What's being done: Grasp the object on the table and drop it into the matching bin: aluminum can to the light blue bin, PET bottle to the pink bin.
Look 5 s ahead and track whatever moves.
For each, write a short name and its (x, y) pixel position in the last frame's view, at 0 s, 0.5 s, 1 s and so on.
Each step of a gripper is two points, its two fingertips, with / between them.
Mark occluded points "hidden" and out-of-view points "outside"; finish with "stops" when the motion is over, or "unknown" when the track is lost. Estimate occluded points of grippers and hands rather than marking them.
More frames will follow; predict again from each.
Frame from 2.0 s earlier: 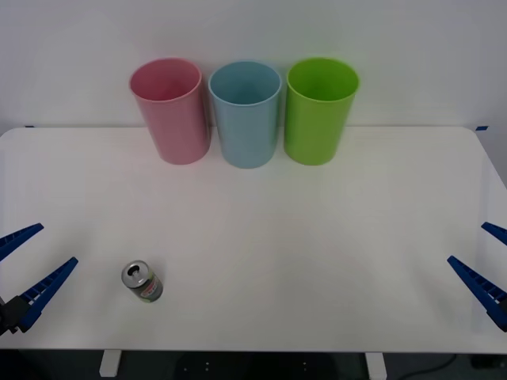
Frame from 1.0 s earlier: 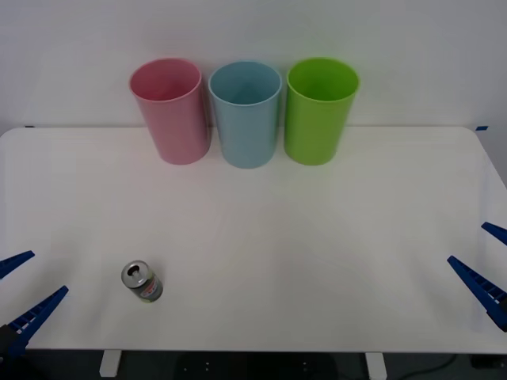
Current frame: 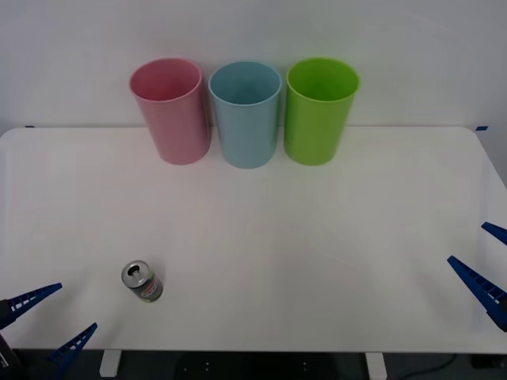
black Pepsi can: (143, 281) (143, 281) (143, 281) (143, 281) (143, 281) (143, 281) (143, 281) (147, 268) (152, 256) (153, 237) (138, 195)
robot's left gripper: (95, 325)/(63, 289) (117, 320)/(85, 288) (139, 312)/(104, 283) (155, 303)/(120, 275) (168, 292)/(134, 267) (178, 285)/(144, 261) (173, 278)/(149, 262) (161, 270)/(158, 268) (160, 263)/(157, 261) (174, 234)/(171, 232) (155, 190)/(151, 189)

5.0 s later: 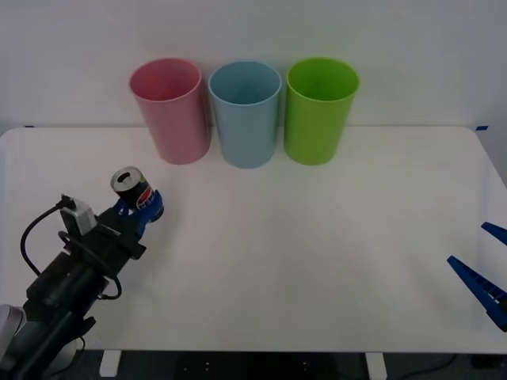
black Pepsi can: (138, 195) (147, 148) (170, 102) (194, 71) (218, 48) (237, 29) hidden hidden hidden hidden hidden
robot's left gripper: (155, 190)/(151, 189) (163, 144)/(159, 143) (188, 97)/(185, 96) (209, 66)/(205, 65) (228, 40)/(225, 39) (249, 28)/(246, 28) (251, 25)/(246, 25) (268, 27)/(228, 23) (269, 27)/(224, 23) (250, 43)/(208, 40) (216, 79)/(177, 70)

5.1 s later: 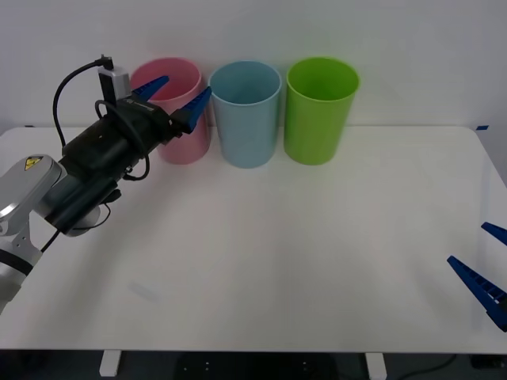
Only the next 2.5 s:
robot's left gripper: (207, 90)/(169, 79) (167, 135)/(129, 112) (114, 171)/(78, 140) (72, 207)/(33, 177) (63, 234)/(25, 205) unknown

